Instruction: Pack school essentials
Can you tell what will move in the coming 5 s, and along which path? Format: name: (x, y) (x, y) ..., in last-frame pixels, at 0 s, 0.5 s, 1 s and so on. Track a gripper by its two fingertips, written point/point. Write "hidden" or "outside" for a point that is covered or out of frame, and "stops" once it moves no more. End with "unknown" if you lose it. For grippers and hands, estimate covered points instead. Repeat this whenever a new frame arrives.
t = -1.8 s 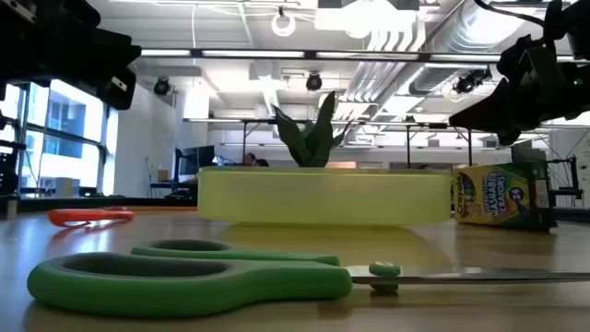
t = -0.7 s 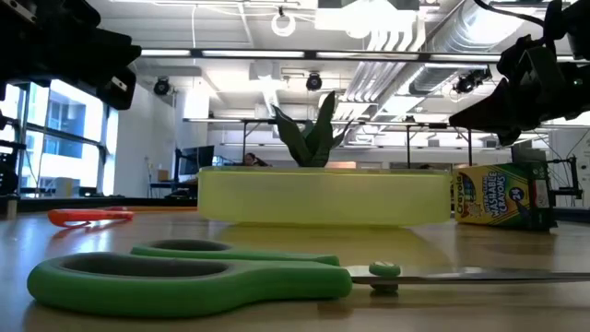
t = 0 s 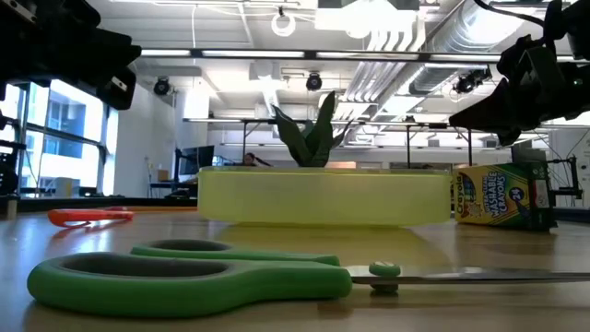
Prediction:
Crayola crayon box: (503, 196) (503, 196) (503, 196) (503, 196) (503, 196) (503, 196) (503, 196) (504, 196) (489, 180) (421, 115) (342, 52)
robot's right gripper: (449, 125)/(449, 125) (449, 124)/(449, 124) (448, 122)/(448, 122) (445, 73)/(444, 75) (457, 69)/(463, 86) (469, 130)/(485, 144) (478, 171)/(497, 179) (488, 190)/(499, 192) (486, 185)/(492, 186) (401, 89)/(404, 95) (338, 40)/(337, 51)

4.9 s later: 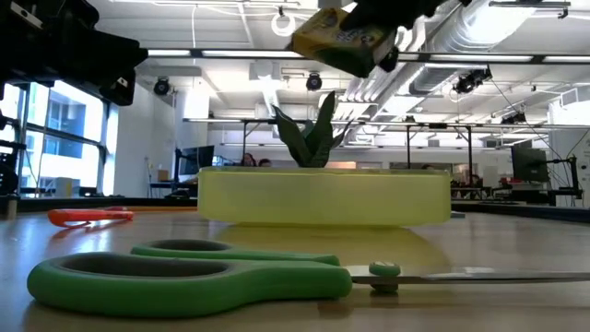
Crayola crayon box: (343, 42) (339, 89) (341, 131) (352, 162) (354, 175) (353, 198) (355, 216) stops
translucent yellow-green pencil box: (324, 196) (324, 196) (324, 196) (324, 196) (324, 196) (324, 205) stops
robot's left gripper: (145, 54)/(139, 48) (145, 54)/(139, 48) (145, 54)/(139, 48) (145, 54)/(139, 48) (145, 55)/(139, 49) (145, 56)/(139, 50) (145, 56)/(139, 50) (145, 56)/(139, 50) (154, 89)/(146, 81) (168, 90)/(169, 79) (155, 111)/(162, 101)
robot's right gripper: (340, 30)/(340, 41) (338, 79)/(335, 92) (340, 119)/(338, 131) (354, 152)/(353, 165) (353, 159)/(351, 178) (346, 158)/(347, 183) (331, 145)/(332, 165) (343, 165)/(345, 180) (351, 153)/(352, 162) (362, 100)/(365, 105) (373, 99)/(379, 102)

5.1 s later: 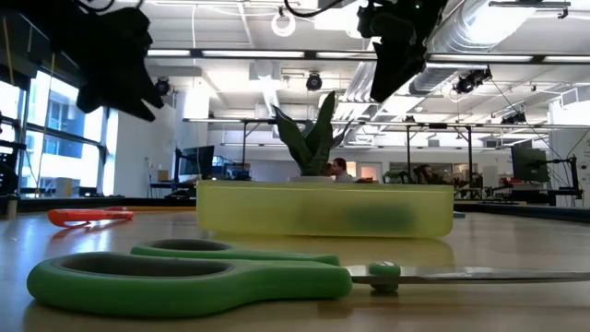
red-orange pen: (90, 217) (90, 217) (90, 217) (90, 217) (90, 217) (87, 216) (83, 216) (87, 216) (136, 180) (218, 101) (265, 81)
robot's left gripper: (153, 123)/(160, 112) (133, 170)/(144, 162) (119, 144)/(129, 136) (97, 173)/(110, 169) (96, 197)/(110, 197) (85, 215)/(99, 218) (78, 227)/(85, 231) (88, 226)/(89, 228) (132, 186)/(133, 186) (226, 104)/(225, 101) (262, 98)/(262, 95)

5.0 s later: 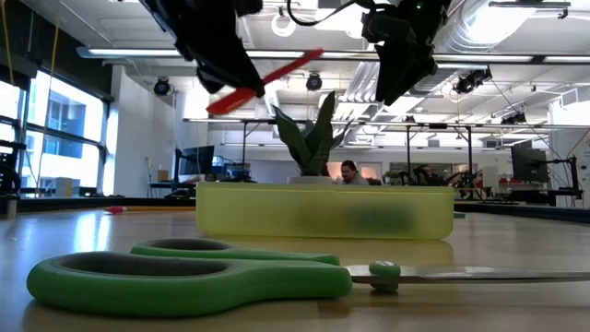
red-orange pen: (265, 81) (299, 130) (293, 153) (294, 198) (295, 225) stops
robot's left gripper: (262, 98)/(262, 95) (295, 145)/(295, 143) (289, 164)/(289, 163) (284, 194)/(284, 193) (286, 185)/(282, 183) (242, 139)/(235, 136) (196, 161)/(191, 159) (204, 170)/(202, 169) (212, 164)/(210, 162) (220, 158)/(219, 155) (219, 158)/(219, 155)
robot's right gripper: (379, 102)/(387, 106) (377, 101)/(386, 105) (376, 100)/(384, 105) (375, 100)/(384, 104) (375, 100)/(384, 105) (377, 98)/(386, 105) (386, 88)/(394, 97) (425, 69)/(423, 85) (575, 77)/(528, 100) outside outside

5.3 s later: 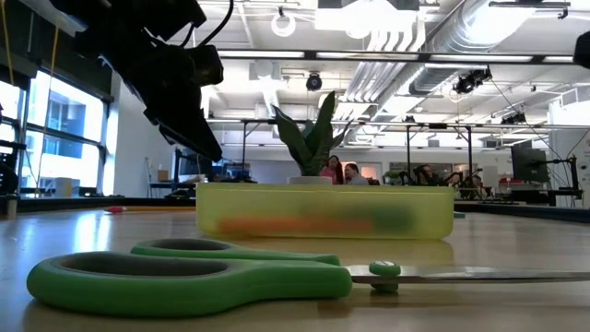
teal pencil with orange eraser: hidden hidden hidden hidden (511, 117) (391, 102) (328, 123) (333, 159) (337, 182) (334, 207) (334, 207)
robot's left gripper: (220, 157)/(220, 154) (226, 153)/(226, 148) (226, 153)/(226, 149) (207, 168)/(203, 167) (177, 188)/(173, 188) (177, 189)/(174, 188) (175, 189)/(173, 189) stops
robot's right gripper: outside outside outside outside (368, 37)/(368, 39) (274, 46)/(275, 47) (239, 67)/(240, 68) (247, 119)/(248, 119) (242, 118)/(253, 122) (277, 88)/(286, 92) (316, 43)/(321, 44)

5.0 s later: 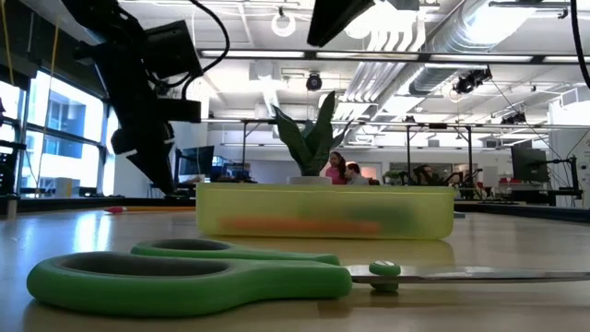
yellow pencil with pink eraser: (170, 208) (170, 208) (170, 208) (170, 208) (170, 208) (170, 208) (170, 208) (172, 199) (186, 165) (216, 137) (253, 119)
robot's left gripper: (171, 189)/(170, 192) (149, 178)/(152, 182) (132, 184)/(135, 186) (128, 188)/(131, 189) (127, 192)/(131, 194) (117, 212)/(121, 215) (120, 214)/(120, 214) (125, 204)/(125, 204) (134, 177)/(134, 177) (187, 120)/(186, 118) (225, 77)/(224, 75)
robot's right gripper: (316, 43)/(321, 44) (355, 10)/(360, 11) (408, 2)/(412, 5) (412, 7)/(416, 10) stops

